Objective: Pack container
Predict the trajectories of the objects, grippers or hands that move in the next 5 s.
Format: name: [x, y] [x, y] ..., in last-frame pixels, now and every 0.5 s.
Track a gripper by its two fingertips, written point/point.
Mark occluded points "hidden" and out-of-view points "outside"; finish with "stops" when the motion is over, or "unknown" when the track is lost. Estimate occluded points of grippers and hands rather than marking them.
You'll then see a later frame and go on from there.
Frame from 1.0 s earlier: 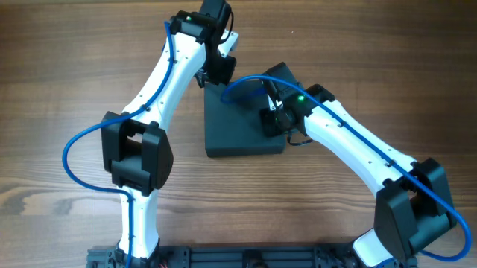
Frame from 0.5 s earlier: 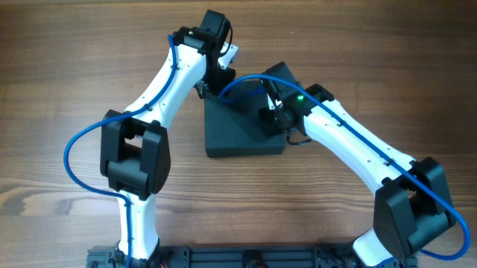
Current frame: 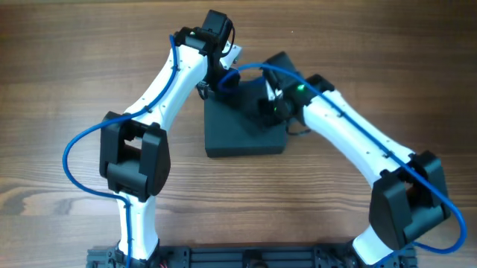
robot's left gripper: [215, 87]/[232, 94] [134, 47]/[173, 52] [81, 52]/[127, 50] [102, 111]/[144, 106] [105, 119]/[146, 114] stops
robot's right gripper: [269, 116]/[274, 115] [324, 24]/[366, 25] [371, 27]/[419, 34] [356, 102]/[398, 108] [350, 117]/[390, 123] [343, 124]/[381, 128] [357, 115]/[399, 120] [365, 169]/[410, 175] [358, 174]/[399, 178] [356, 142]/[400, 141] [343, 135]/[388, 131]

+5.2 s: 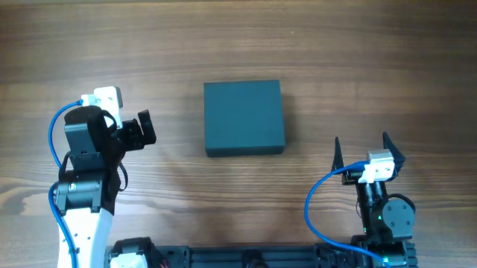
robot's left gripper: [105, 119]/[146, 114] [105, 119]/[146, 114] [105, 119]/[146, 114] [105, 119]/[146, 114] [113, 148]/[159, 151] [110, 133]/[158, 138] [138, 139]/[178, 148] stops

